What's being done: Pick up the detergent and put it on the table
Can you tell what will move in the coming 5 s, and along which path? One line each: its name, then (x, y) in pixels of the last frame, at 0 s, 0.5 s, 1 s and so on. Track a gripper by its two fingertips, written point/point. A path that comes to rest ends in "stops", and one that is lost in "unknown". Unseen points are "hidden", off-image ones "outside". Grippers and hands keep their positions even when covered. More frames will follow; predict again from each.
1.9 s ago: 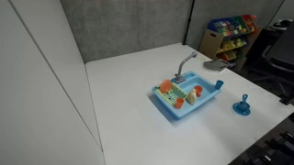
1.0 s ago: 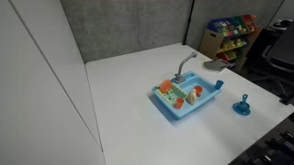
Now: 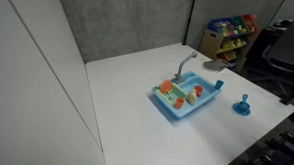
gripper: outside outside (278, 56)/(265, 62) (259, 64)/(245, 71) (247, 75)/(233, 81) (246, 75)/(232, 81) (243, 76)/(229, 82) (228, 79)/(215, 84) (219, 82)/(206, 87) (210, 85)/(197, 90) (203, 88)/(189, 92)

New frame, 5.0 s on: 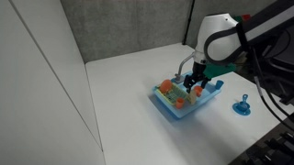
cream detergent bottle: (192, 97) (192, 97) (192, 97) (192, 96) (198, 90) (211, 83) (225, 76) (234, 70) (235, 68) (235, 74) (234, 79)
gripper: (203, 88)/(189, 92) (200, 88)/(187, 92) (197, 91)/(187, 93) (195, 92)/(190, 93) (201, 85)/(196, 86) (216, 77)/(210, 78) (233, 72)/(227, 72) (240, 67)/(235, 66) (239, 64)/(234, 63) (238, 70)/(233, 69) (239, 78)/(234, 77)

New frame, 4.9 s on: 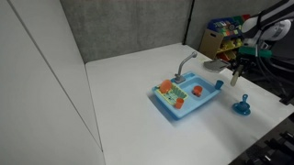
cream detergent bottle: (235, 79) (233, 79) (231, 80) (228, 81) (226, 84) stops
gripper: (239, 77)/(234, 75) (236, 78)/(231, 77) (235, 78)/(231, 76) (232, 80)/(228, 78) (230, 83)/(225, 81) (229, 84)/(224, 82) (234, 83)/(223, 78) (239, 78)/(224, 74) (238, 75)/(223, 73) (242, 73)/(227, 73) (249, 72)/(233, 72)

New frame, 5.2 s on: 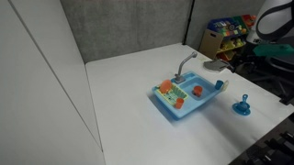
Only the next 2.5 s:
gripper: (250, 72)/(233, 73) (248, 72)/(232, 74) (248, 69)/(232, 72) (260, 63)/(244, 68) (274, 54)/(259, 59) (290, 41)/(275, 45)

